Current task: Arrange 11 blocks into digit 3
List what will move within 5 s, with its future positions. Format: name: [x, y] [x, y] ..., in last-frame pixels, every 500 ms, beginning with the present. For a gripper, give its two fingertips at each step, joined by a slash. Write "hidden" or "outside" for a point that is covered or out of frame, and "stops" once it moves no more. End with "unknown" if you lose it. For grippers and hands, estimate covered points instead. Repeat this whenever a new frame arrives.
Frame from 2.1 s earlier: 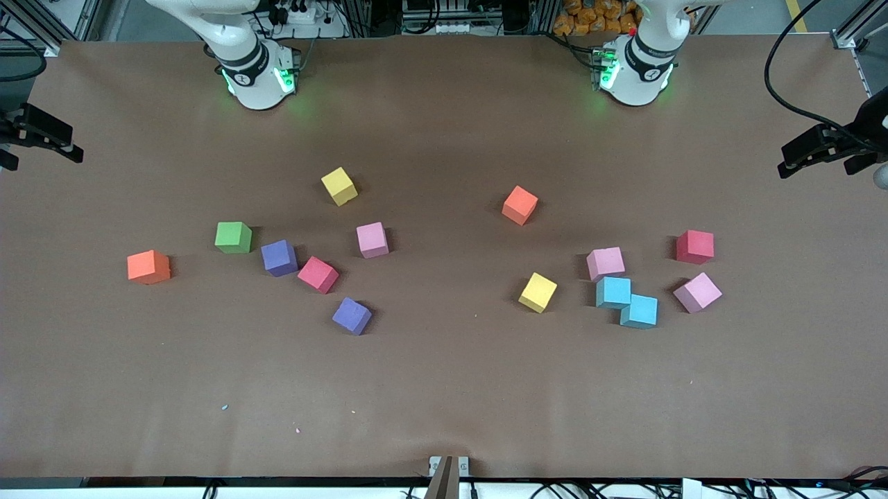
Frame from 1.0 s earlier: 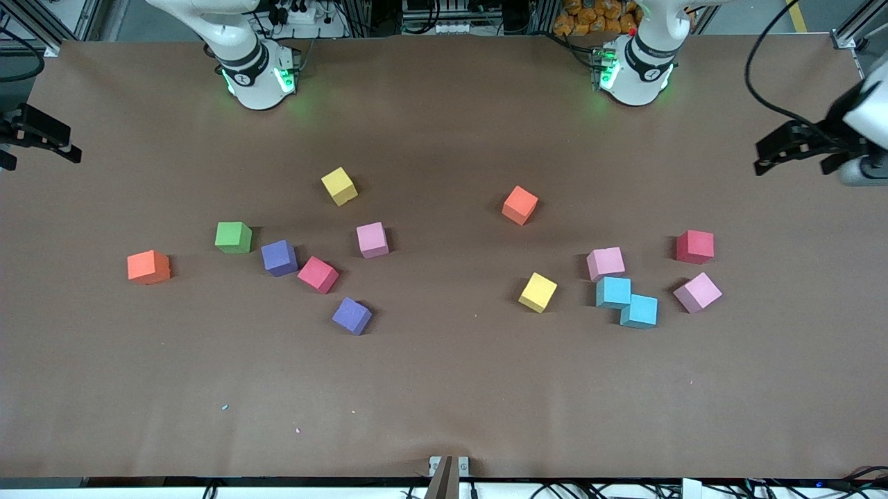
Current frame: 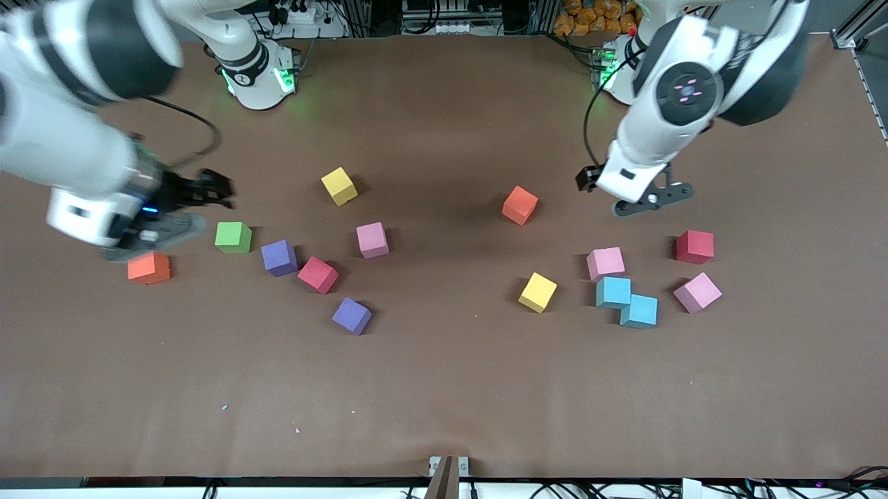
orange cube: [519, 205] [519, 205] [519, 205] [519, 205] [519, 205] [506, 203] [487, 200] hidden hidden [448, 143] hidden
robot's left gripper: [590, 189]/[633, 176] [536, 207]/[567, 183] [518, 219]/[541, 192] [518, 216]/[538, 188] [514, 218]/[534, 191] [511, 214]/[524, 198] [474, 192]/[493, 182] [454, 162]/[475, 157] [445, 149]/[465, 147] stops
robot's right gripper: [180, 224]/[230, 204] [264, 246]/[305, 223] [283, 254]/[320, 233] [330, 244]/[365, 222] [346, 242]/[378, 219] [351, 240]/[382, 219] [356, 236]/[388, 219] [355, 238]/[388, 223] [351, 243]/[385, 230] [354, 246]/[388, 234] [360, 246]/[383, 238]

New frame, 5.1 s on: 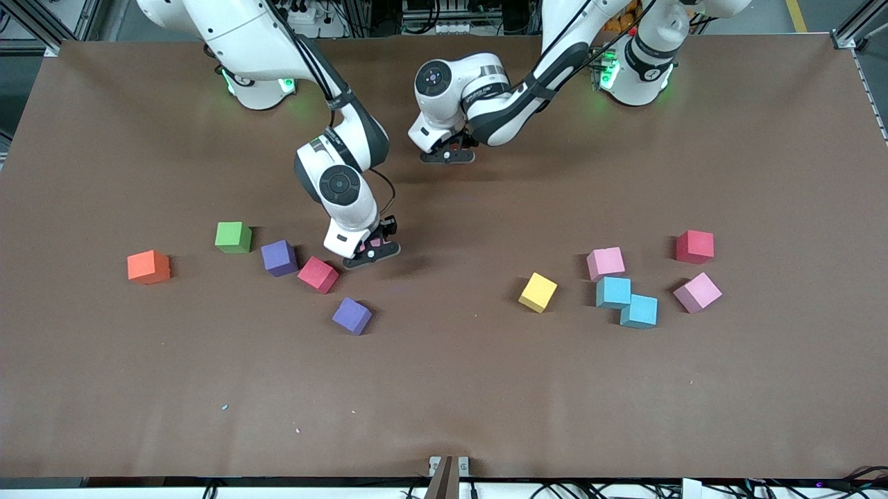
pink cube: [372, 240] hidden hidden hidden hidden hidden [395, 185] [415, 161] [422, 152] stops
robot's left gripper: [445, 149]/[465, 149] [443, 161]/[463, 160] [439, 161]/[468, 160] [436, 163]/[470, 160] [454, 171]/[490, 164] [555, 244]/[591, 220] [578, 287]/[608, 259] [574, 306]/[597, 274] [585, 318]/[604, 284] [594, 309]/[619, 280] [596, 262]/[633, 248]
robot's right gripper: [362, 246]/[382, 239] [359, 242]/[379, 232] [331, 257]/[348, 241] [330, 260]/[341, 239] [340, 243]/[346, 220] [366, 221]/[368, 197] [397, 196]/[396, 174] [415, 170]/[415, 151] [423, 159]/[423, 140] stops

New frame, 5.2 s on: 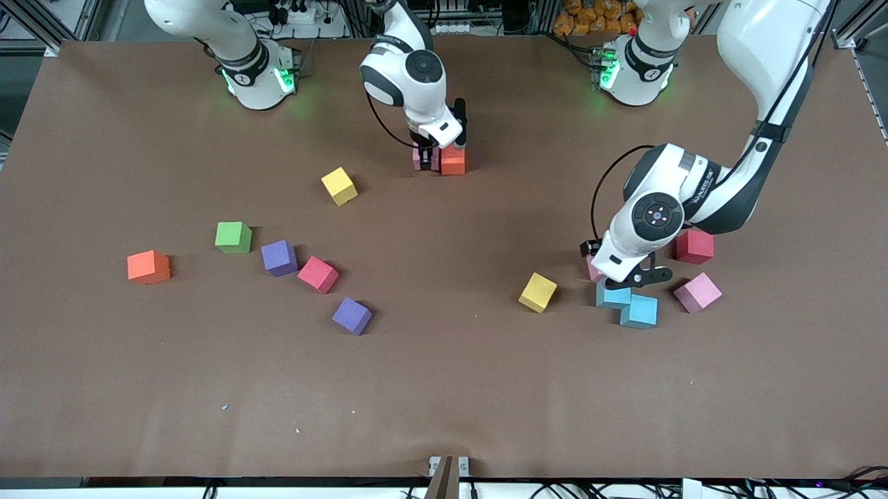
pink cube: [605, 263] [605, 263] [605, 263] [605, 263] [604, 263] [597, 259] [579, 247] [562, 242] [560, 236] [548, 226] [535, 217]
robot's left gripper: [593, 253]/[632, 244] [615, 260]/[653, 256] [606, 262]/[643, 257] [596, 268]/[632, 263] [591, 271]/[625, 267] [593, 270]/[614, 264] [580, 260]/[599, 246] [562, 257]/[575, 239] [561, 250]/[568, 227] [551, 241]/[554, 217] [542, 231]/[544, 206]
robot's right gripper: [425, 166]/[425, 148] [426, 168]/[426, 149] [427, 168]/[427, 150] [429, 171]/[428, 148] [429, 172]/[429, 142] [414, 173]/[418, 141] [371, 193]/[387, 161] [345, 185]/[369, 160] [329, 192]/[356, 169] stops

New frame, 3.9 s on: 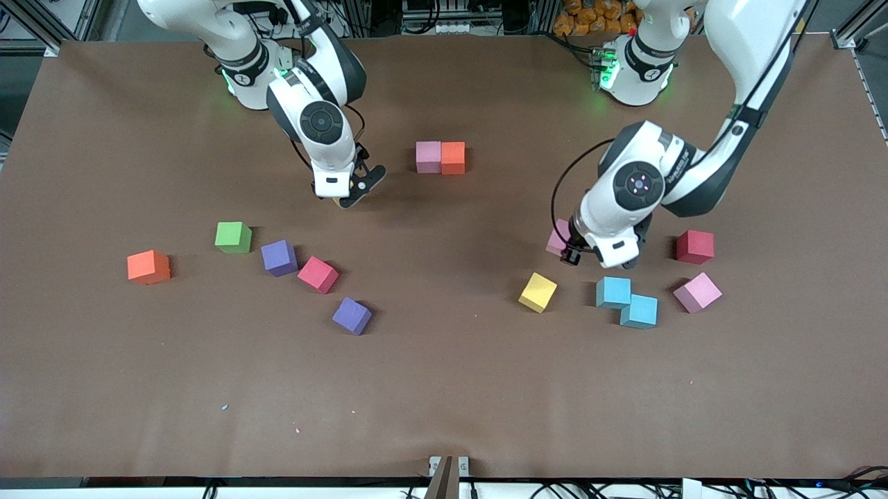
pink cube: [563, 238] [551, 229] [538, 219] [525, 209] [513, 196] [503, 181] [494, 166] [486, 158] [485, 158] [487, 162] [490, 165]
yellow cube: [339, 186] [339, 186] [339, 186] [339, 186] [339, 186] [340, 186] [341, 189] [345, 196] [349, 199] [350, 200] [357, 196]
robot's left gripper: [566, 254]/[574, 232] [553, 245]/[556, 220] [544, 232]/[546, 207] [533, 224]/[534, 199] [519, 211]/[520, 186] [508, 193]/[510, 170] [497, 177]/[497, 156] [492, 170]/[493, 150] [490, 169]/[490, 149] [492, 173]/[492, 153] [494, 176]/[494, 156]
robot's right gripper: [330, 191]/[356, 168] [328, 192]/[356, 171] [327, 194]/[354, 173] [323, 197]/[351, 177] [329, 194]/[346, 183] [330, 191]/[348, 180] [332, 195]/[352, 184] [333, 203]/[352, 194] [337, 205]/[356, 197] stops

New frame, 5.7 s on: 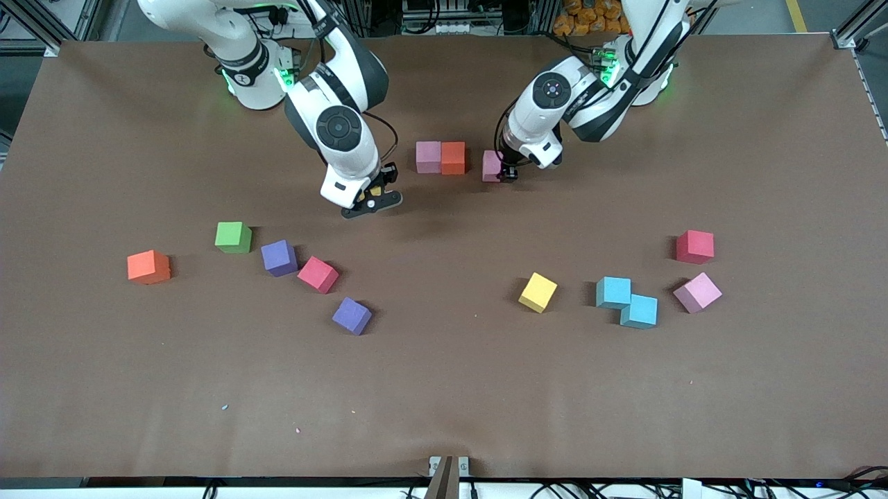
pink cube: [495, 166] [488, 161] [483, 157] [484, 159] [482, 159] stops
yellow cube: [370, 190] [369, 191] [372, 191] [373, 193] [374, 193] [375, 194] [376, 194] [378, 194] [382, 194] stops
robot's left gripper: [500, 177]/[499, 158] [494, 172]/[492, 152] [489, 168]/[487, 148] [489, 170]/[488, 150] [486, 174]/[486, 154] [482, 170]/[482, 151] [482, 170]/[482, 151] [482, 171]/[482, 152] [481, 172]/[481, 152] [481, 176]/[481, 146] [481, 173]/[481, 142]

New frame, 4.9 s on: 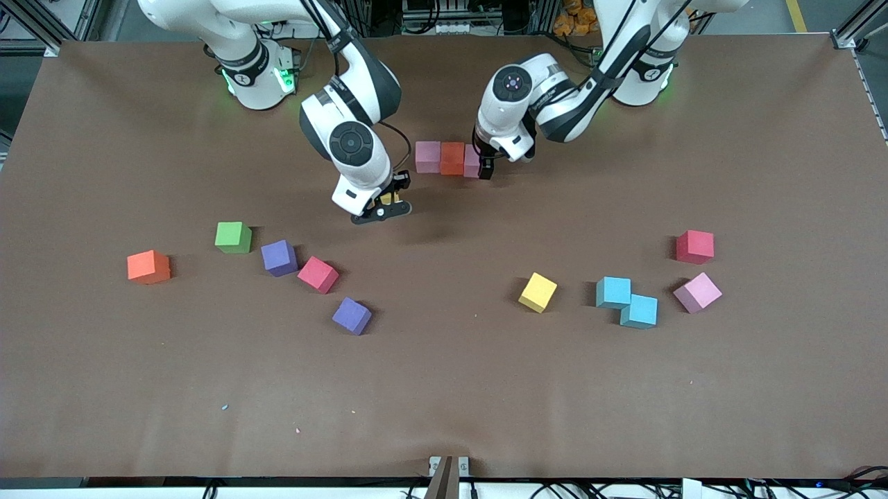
yellow cube: [386, 197] [402, 194] [416, 191] [424, 186] stops
robot's left gripper: [482, 174]/[482, 143] [486, 169]/[486, 137] [529, 209]/[528, 175] [577, 254]/[579, 216] [598, 297]/[605, 257] [595, 298]/[608, 260] [583, 311]/[598, 275] [561, 316]/[577, 282] [549, 318]/[565, 283] [542, 315]/[557, 280] [537, 314]/[552, 280]
robot's right gripper: [374, 195]/[394, 191] [393, 187]/[413, 184] [406, 188]/[425, 187] [414, 185]/[433, 185] [417, 182]/[436, 182] [416, 183]/[434, 183] [416, 181]/[435, 182] [410, 180]/[441, 181] [402, 177]/[437, 179] [356, 206]/[394, 208] [315, 247]/[353, 238]

